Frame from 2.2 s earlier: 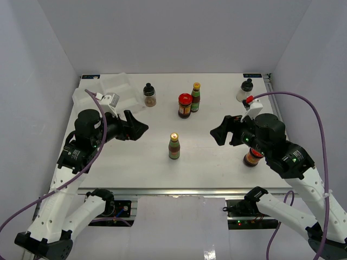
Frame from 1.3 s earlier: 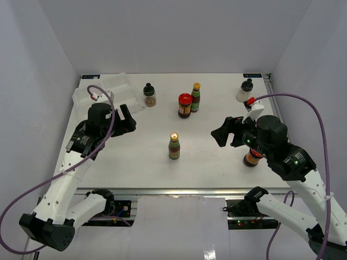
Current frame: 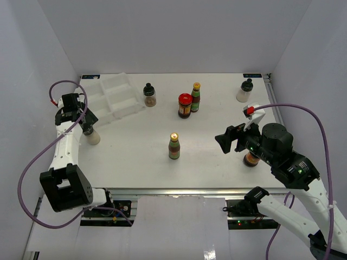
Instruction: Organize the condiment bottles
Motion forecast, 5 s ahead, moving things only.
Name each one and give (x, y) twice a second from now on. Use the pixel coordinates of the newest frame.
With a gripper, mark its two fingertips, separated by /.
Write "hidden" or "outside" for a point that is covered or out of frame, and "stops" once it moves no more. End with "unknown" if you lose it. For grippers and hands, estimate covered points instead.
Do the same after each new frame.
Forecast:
beige spice shaker with flat dark lid: (92, 136) (92, 136) (92, 136) (91, 136) (89, 129) (83, 102) (87, 88) (86, 81) (90, 90) stops
robot's left gripper: (77, 134)/(92, 123) (81, 135)/(94, 124) (81, 134)/(94, 124) (82, 133)/(93, 125) (81, 135)/(92, 127) (67, 94)/(79, 84) (77, 85)/(88, 78) (76, 78)/(87, 71) (81, 87)/(91, 80) (84, 92)/(94, 86) (82, 93)/(95, 85)
robot's right gripper: (216, 136)/(233, 128) (218, 136)/(235, 128) (219, 136)/(237, 128) (222, 137)/(240, 128) (223, 137)/(241, 129) (223, 135)/(241, 126) (222, 132)/(239, 123) (216, 126)/(234, 118) (215, 124)/(233, 116) stops

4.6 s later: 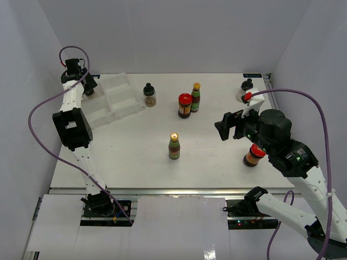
brown spice bottle with black cap: (150, 95) (150, 95) (150, 95) (150, 95) (150, 95) (150, 95) (150, 95) (150, 93) (134, 82) (119, 74) (112, 76)
robot's left gripper: (84, 92)/(94, 86) (81, 93)/(95, 85) (91, 76)/(107, 68) (139, 81)/(155, 81) (144, 89)/(159, 89) (143, 89)/(158, 90) (144, 93)/(158, 94) (144, 91)/(156, 92) (139, 81)/(152, 81) (99, 74)/(111, 69) (103, 74)/(115, 70)
robot's right gripper: (216, 123)/(234, 115) (217, 123)/(236, 115) (218, 127)/(236, 119) (217, 131)/(235, 123) (218, 130)/(236, 123) (219, 129)/(238, 122) (218, 129)/(237, 121) (218, 129)/(237, 121) (220, 128)/(239, 121) stops

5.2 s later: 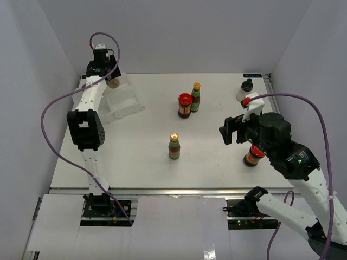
brown spice bottle with black cap: (112, 77) (111, 82) (112, 84) stops
robot's left gripper: (103, 76)/(115, 73) (102, 83)/(113, 79) (103, 86)/(115, 82) (102, 86)/(117, 82) (99, 69)/(116, 64) (141, 108)/(157, 108) (142, 120)/(157, 118) stops
robot's right gripper: (220, 128)/(239, 120) (219, 128)/(238, 120) (219, 127)/(238, 119) (219, 127)/(238, 119) (217, 123)/(237, 117) (239, 92)/(258, 94) (247, 91)/(264, 96) (243, 83)/(259, 86) (242, 85)/(257, 87) (242, 85)/(255, 87) (241, 88)/(252, 89)

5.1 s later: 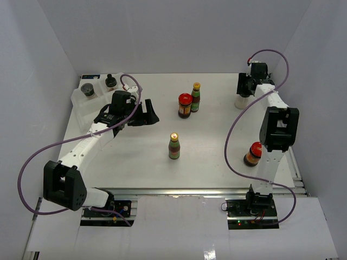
white spice bottle with black cap: (242, 98) (222, 127) (211, 145) (209, 148) (209, 148) (209, 148) (209, 148) (209, 148) (209, 143) (212, 122) hidden
robot's left gripper: (144, 121)/(159, 120) (142, 117)/(157, 116) (142, 113)/(157, 113) (146, 109)/(161, 111) (175, 110)/(191, 117) (198, 134)/(212, 145) (203, 140)/(216, 152) (205, 140)/(217, 151) (205, 142)/(214, 151) (209, 120)/(221, 128) (156, 65)/(171, 68)
robot's right gripper: (239, 91)/(250, 91) (216, 118)/(227, 116) (206, 141)/(217, 138) (201, 144)/(218, 139) (210, 124)/(229, 120) (238, 121)/(259, 120) (249, 122)/(271, 121) (252, 122)/(275, 122) (255, 123)/(278, 123) (261, 122)/(284, 121) (258, 123)/(281, 122)

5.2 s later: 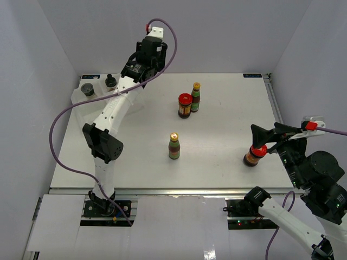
white spice bottle with black cap: hidden (124, 69) (125, 72) (122, 74) (122, 78) stops
robot's left gripper: (143, 60)/(157, 62) (117, 70)/(129, 68) (119, 71)/(131, 69) (114, 77)/(126, 75) (114, 78)/(126, 76) (114, 77)/(125, 76) (112, 75)/(126, 72) (113, 71)/(128, 69) (134, 77)/(151, 76) (153, 112)/(170, 116) (163, 125)/(179, 132)
robot's right gripper: (253, 124)/(275, 122) (241, 122)/(262, 120) (238, 120)/(260, 118) (235, 120)/(257, 118) (233, 120)/(255, 117) (232, 119)/(254, 116) (232, 119)/(254, 116) (232, 120)/(254, 117) (232, 125)/(254, 121) (232, 133)/(253, 129) (233, 134)/(254, 130)

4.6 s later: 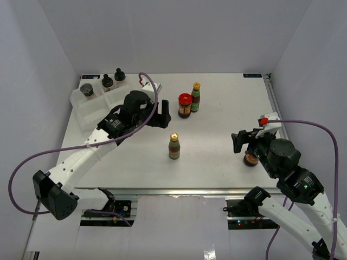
green-labeled sauce bottle with yellow cap: (174, 147) (174, 147) (174, 147) (174, 147) (175, 146) (172, 142) (162, 118) (140, 90) (125, 91) (115, 94) (115, 97)
robot's left gripper: (153, 113)/(170, 118) (164, 126)/(180, 133) (171, 135)/(184, 142) (170, 139)/(182, 145) (171, 138)/(180, 142) (172, 136)/(180, 140) (157, 109)/(166, 111) (130, 77)/(139, 76) (114, 77)/(122, 75) (107, 84)/(115, 82) (106, 87)/(114, 84)

